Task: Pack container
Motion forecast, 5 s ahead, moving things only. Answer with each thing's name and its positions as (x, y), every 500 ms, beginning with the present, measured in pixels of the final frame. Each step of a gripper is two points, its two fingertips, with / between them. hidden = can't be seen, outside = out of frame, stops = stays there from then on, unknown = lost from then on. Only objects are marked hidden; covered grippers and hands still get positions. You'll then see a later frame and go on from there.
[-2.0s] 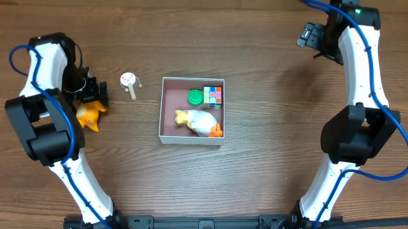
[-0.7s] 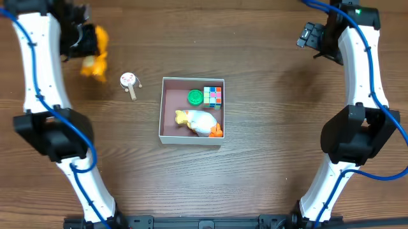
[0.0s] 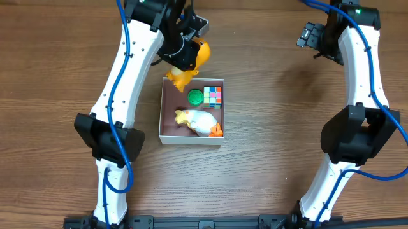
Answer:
orange toy dinosaur: (189, 65) (189, 71) (186, 87) (184, 102) stops
left gripper: (181, 56)/(193, 67) (182, 64)/(193, 75) (182, 80)/(192, 91) (177, 84)/(189, 93) (165, 53)/(182, 65) (136, 61)/(158, 71) (124, 69)/(146, 78) (124, 73)/(144, 82) (123, 74)/(144, 84) (122, 77)/(142, 85) (120, 79)/(141, 85)

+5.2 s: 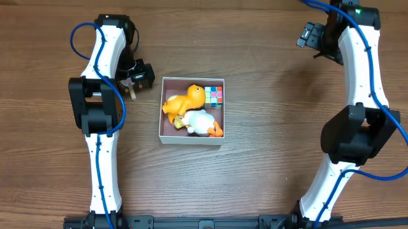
small rattle drum with wooden handle: (129, 83) (129, 83) (129, 83) (128, 83) (128, 76) (145, 44) (227, 45) (224, 69) (210, 104) (212, 107) (212, 107)
left gripper: (119, 80)/(141, 85) (120, 81)/(140, 85) (121, 83)/(136, 83) (120, 83)/(135, 82) (119, 74)/(134, 74) (137, 41)/(150, 43) (219, 40)/(228, 52) (217, 64)/(225, 75) (203, 97)/(210, 106) (201, 80)/(211, 90) (142, 42)/(162, 46)

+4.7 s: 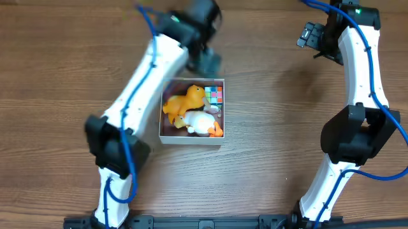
left gripper: (197, 61)/(210, 72) (105, 29)/(131, 29) (50, 73)/(75, 69) (68, 86)/(101, 87) (87, 100)/(127, 105) (95, 115)/(136, 123) (93, 126)/(132, 128) stops
right gripper: (314, 57)/(343, 64) (314, 57)/(343, 64) (314, 57)/(343, 64) (314, 57)/(343, 64) (314, 57)/(343, 64) (314, 57)/(343, 64) (314, 57)/(343, 64) (314, 57)/(343, 64) (314, 57)/(343, 64) (317, 53)/(347, 60) (324, 42)/(360, 51)

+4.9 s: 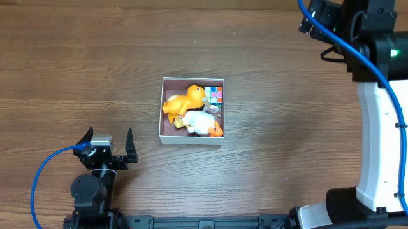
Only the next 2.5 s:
right gripper: (326, 35)/(362, 45) (316, 69)/(351, 78) (306, 100)/(340, 110) (296, 120)/(327, 127) (293, 123)/(324, 130) (293, 123)/(323, 130)

